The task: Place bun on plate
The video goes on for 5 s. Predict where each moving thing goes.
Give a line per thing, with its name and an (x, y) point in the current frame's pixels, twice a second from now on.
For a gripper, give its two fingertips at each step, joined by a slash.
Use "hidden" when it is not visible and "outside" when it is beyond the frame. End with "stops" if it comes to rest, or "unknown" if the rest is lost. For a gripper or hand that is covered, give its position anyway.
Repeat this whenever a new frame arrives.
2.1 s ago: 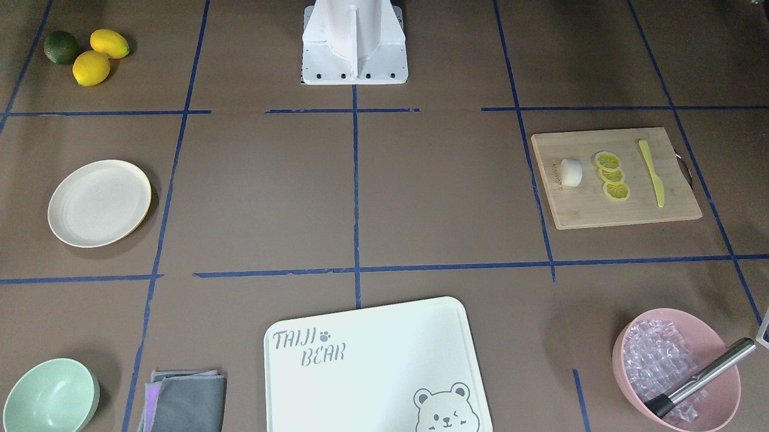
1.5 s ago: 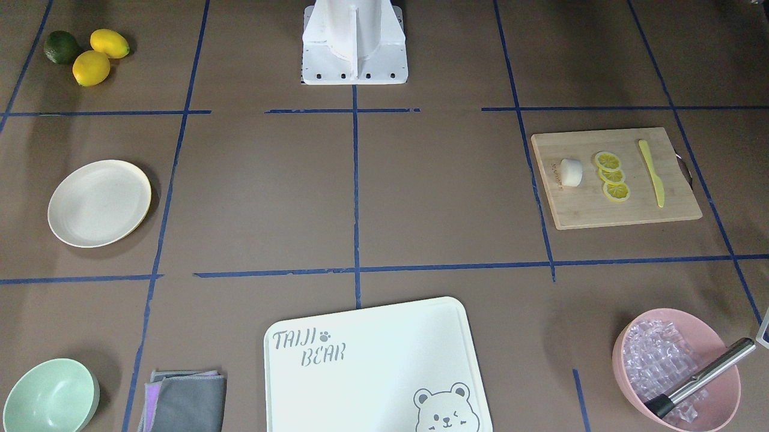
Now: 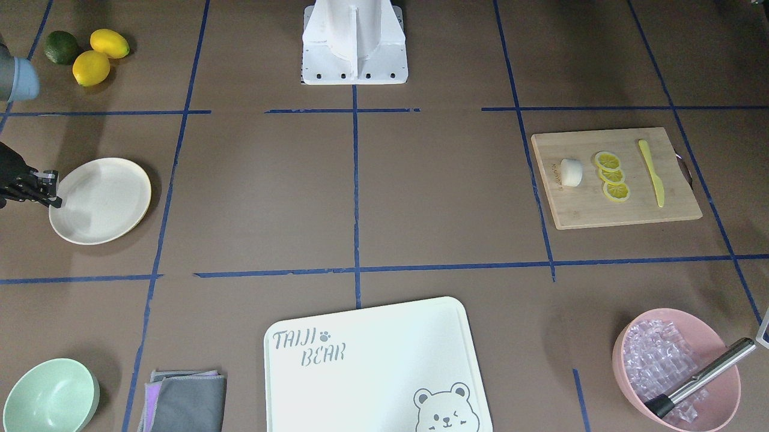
round white plate: (100, 200) (155, 203) (210, 203) (263, 198) (316, 192) (357, 187) stops
robot's right gripper: (62, 205)/(55, 206) (88, 206)/(86, 207) (188, 207)/(186, 208) (293, 192)/(291, 193) (314, 186)/(312, 186) (320, 190)/(297, 193) (239, 209)/(191, 215) (47, 218)/outside outside outside outside

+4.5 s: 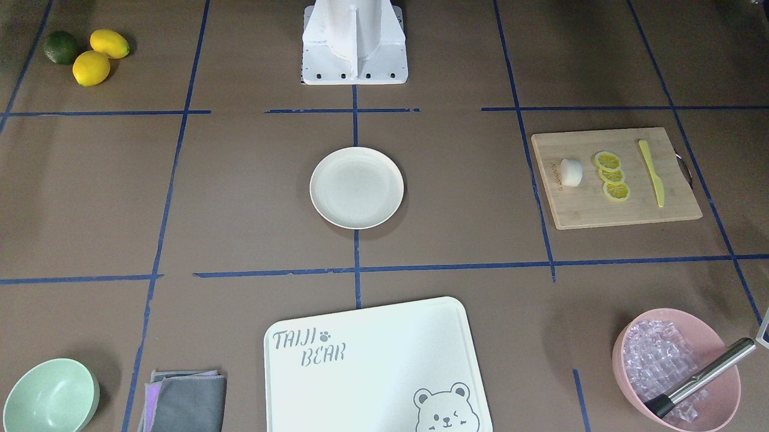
small white bun: (571, 173) (571, 173) (571, 173) (571, 173) (571, 173) (568, 173) (563, 173) (538, 175) (457, 182) (375, 190) (353, 192)
robot's left gripper: outside outside (729, 152)/(683, 146) (637, 166)/(595, 162) (607, 179)/(569, 174) (594, 179)/(556, 173) (577, 178)/(563, 176) (550, 177)/(544, 176) (461, 181)/(454, 181) (365, 193)/(355, 194) (364, 191)/(342, 193)

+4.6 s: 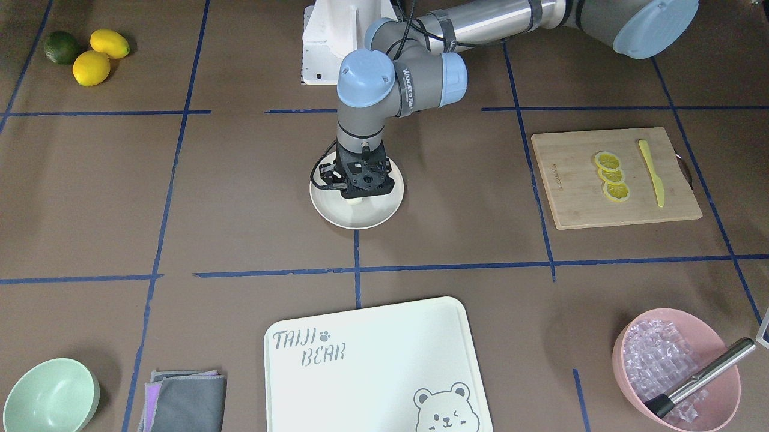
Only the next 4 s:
robot's left gripper: (359, 193)/(348, 194) (368, 190)/(340, 193) (425, 179)/(382, 179) (570, 189)/(523, 179) (741, 178)/(690, 167) outside/(768, 136) outside stops

